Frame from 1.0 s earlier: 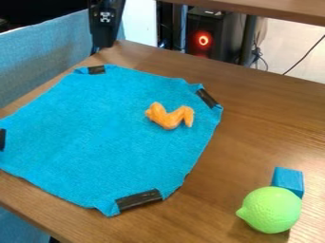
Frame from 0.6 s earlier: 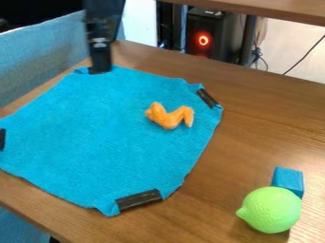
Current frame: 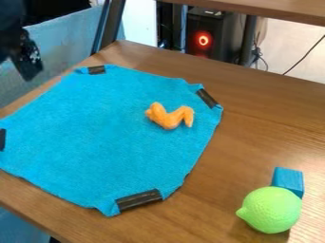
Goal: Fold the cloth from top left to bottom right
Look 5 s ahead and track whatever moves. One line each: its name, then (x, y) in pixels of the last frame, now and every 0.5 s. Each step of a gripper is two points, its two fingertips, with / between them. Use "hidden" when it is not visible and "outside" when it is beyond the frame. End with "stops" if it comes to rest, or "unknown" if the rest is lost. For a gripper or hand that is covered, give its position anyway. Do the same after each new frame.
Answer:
blue cloth with black taped corners: (109, 136) (109, 136) (109, 136) (109, 136) (109, 136) (108, 136) (109, 135) (131, 127) (144, 116) (152, 111) (155, 114)
black robot gripper: (30, 80)/(38, 72) (5, 98)/(11, 90) outside (0, 157)/(8, 138) (0, 153)/(6, 143) (0, 146)/(2, 142) (2, 130)/(9, 125) (54, 80)/(63, 77) (117, 59)/(126, 56) (168, 64)/(177, 62) (185, 75)/(193, 73)

